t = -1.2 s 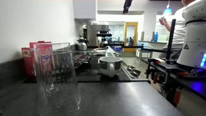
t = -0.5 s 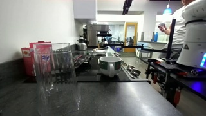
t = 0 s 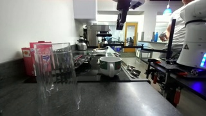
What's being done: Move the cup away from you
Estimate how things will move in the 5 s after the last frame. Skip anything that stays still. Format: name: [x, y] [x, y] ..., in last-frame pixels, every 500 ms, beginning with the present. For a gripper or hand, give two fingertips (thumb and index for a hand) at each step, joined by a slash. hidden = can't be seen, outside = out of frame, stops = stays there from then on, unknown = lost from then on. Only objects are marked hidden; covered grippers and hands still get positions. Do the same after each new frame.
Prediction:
white and green cup: [110, 66] [110, 66] [110, 66] [110, 66] [112, 66] [107, 62] [97, 59] [89, 62] [86, 65] stops
human hand: [164, 34]/[159, 37] [164, 38]/[160, 40] [164, 41]/[160, 43] [164, 43]/[160, 45] [164, 43]/[159, 45] [159, 41]/[154, 44] [154, 42]/[150, 46] [153, 44]/[149, 47] [154, 41]/[150, 44] [157, 35]/[153, 37] [160, 29]/[155, 30]
gripper: [117, 30]/[120, 30] [115, 49]/[119, 53] [109, 53]/[112, 57] [110, 60]/[113, 64] [110, 62]/[111, 63] [108, 61]/[108, 62] [97, 55]/[97, 55] [91, 60]/[91, 61] [88, 62]/[88, 63] [82, 50]/[81, 52] [87, 27]/[87, 29]

